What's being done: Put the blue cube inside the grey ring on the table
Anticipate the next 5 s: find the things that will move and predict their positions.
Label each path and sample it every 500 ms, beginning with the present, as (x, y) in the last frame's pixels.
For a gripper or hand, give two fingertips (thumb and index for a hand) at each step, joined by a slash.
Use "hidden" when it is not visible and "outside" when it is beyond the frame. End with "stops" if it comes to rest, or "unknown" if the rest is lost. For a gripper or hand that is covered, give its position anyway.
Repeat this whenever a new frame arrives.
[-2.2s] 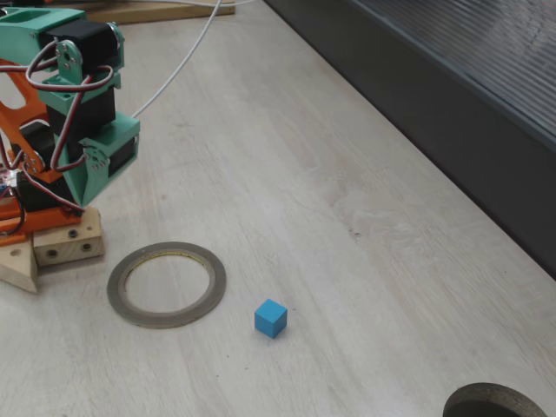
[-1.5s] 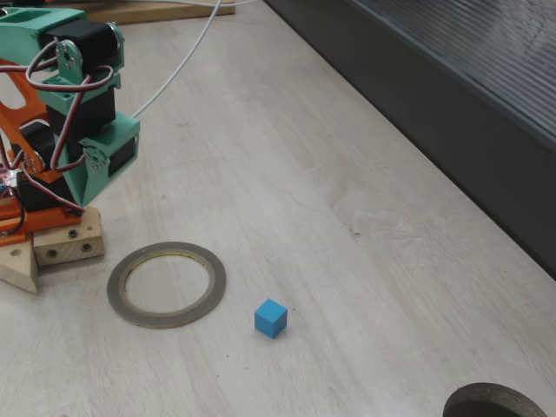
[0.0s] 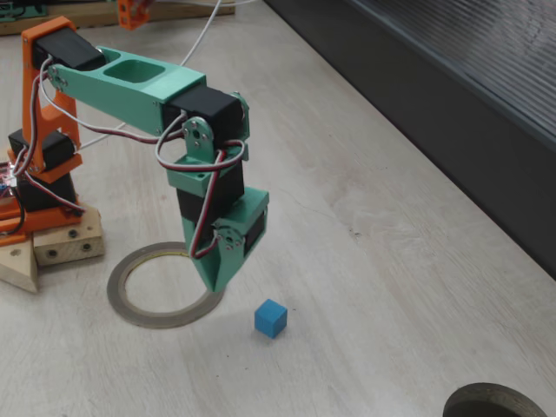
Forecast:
human hand on the left: outside outside outside outside outside (109, 3)/(117, 10) (108, 2)/(116, 8) (113, 3)/(121, 11) (120, 5)/(129, 15) (126, 7)/(135, 18) (129, 9)/(140, 20)
human hand on the right: (135, 5)/(141, 15) (141, 5)/(148, 15) (142, 5)/(147, 16) (139, 4)/(144, 13) (135, 4)/(143, 11) (136, 3)/(145, 9) (136, 3)/(146, 8) (137, 4)/(148, 11) (138, 7)/(150, 15) (140, 9)/(153, 19) (143, 12)/(155, 23)
gripper: (233, 296)/(233, 296) (254, 317)/(254, 317) (276, 313)/(276, 313) (271, 322)/(271, 322) (271, 323)/(271, 323) (271, 323)/(271, 323) (262, 318)/(262, 318) (254, 316)/(235, 343) (241, 309)/(221, 345) (256, 308)/(236, 345) (271, 324)/(247, 360)

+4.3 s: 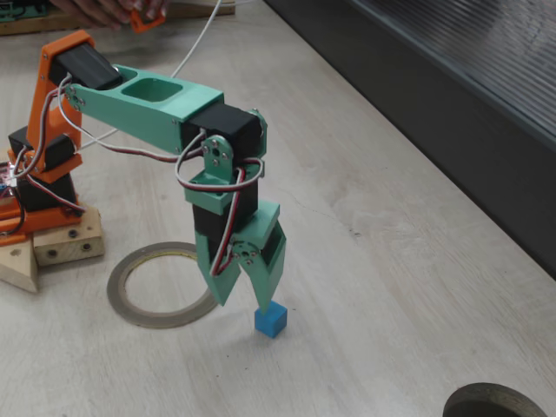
blue cube: (271, 318) (271, 318) (271, 318) (271, 318) (271, 318) (271, 318) (259, 312) (259, 312) (259, 305) (246, 284) (214, 257)
human hand on the left: (124, 6)/(133, 17) (128, 8)/(138, 20) (131, 10)/(142, 22) (135, 14)/(147, 24) (135, 17)/(146, 30) (135, 17)/(149, 36) (130, 15)/(142, 35) (126, 12)/(137, 32) (124, 10)/(135, 29) outside outside
human hand on the right: (139, 8)/(152, 17) (142, 11)/(154, 22) (145, 14)/(156, 26) (146, 15)/(155, 31) (146, 18)/(155, 36) (142, 17)/(153, 30) (139, 17)/(147, 27) (134, 13)/(141, 25) (131, 9)/(137, 22) outside outside
gripper: (241, 309)/(221, 344) (270, 321)/(251, 358) (270, 326)/(242, 359) (270, 327)/(242, 360) (259, 340)/(232, 372) (259, 340)/(232, 372) (260, 340)/(250, 350) (260, 340)/(250, 350) (263, 335)/(254, 345) (251, 302)/(241, 312) (219, 282)/(209, 292)

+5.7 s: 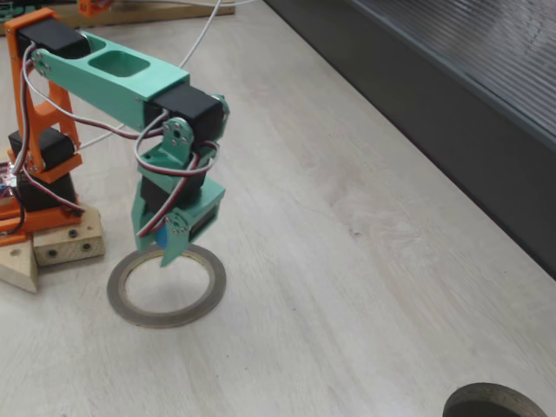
blue cube: (169, 232) (152, 242) (158, 249) (161, 252) (162, 254) (163, 256) (163, 256) (163, 256) (166, 261) (169, 267) (175, 268)
human hand on the right: (94, 3)/(103, 7) (90, 10)/(99, 20) (91, 13)/(100, 25) (90, 14)/(99, 26) (90, 15)/(97, 28) (89, 17)/(96, 30) (87, 15)/(94, 27) (87, 16)/(95, 29) (87, 16)/(97, 28) (87, 15)/(98, 25) (90, 3)/(103, 5)
gripper: (164, 257)/(154, 265) (150, 265)/(140, 273) (163, 280)/(153, 288) (165, 288)/(156, 297) (165, 289)/(156, 297) (165, 288)/(155, 297) (164, 288)/(155, 296) (165, 288)/(155, 296) (156, 283)/(132, 307) (153, 280)/(128, 308) (159, 264)/(133, 292)

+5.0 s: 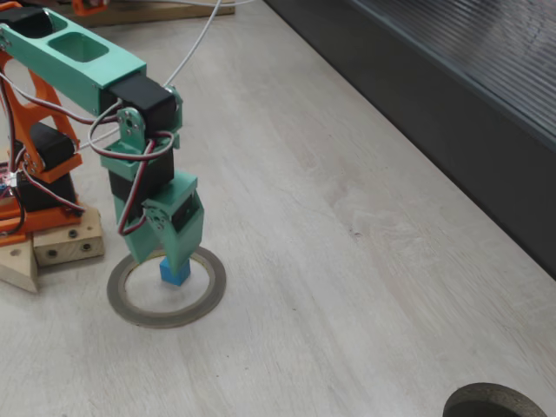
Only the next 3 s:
gripper: (159, 264)/(133, 292) (161, 251)/(134, 279) (161, 251)/(135, 278) (161, 250)/(161, 250) (164, 245)/(164, 245) (121, 206)/(121, 206) (102, 209)/(102, 209)

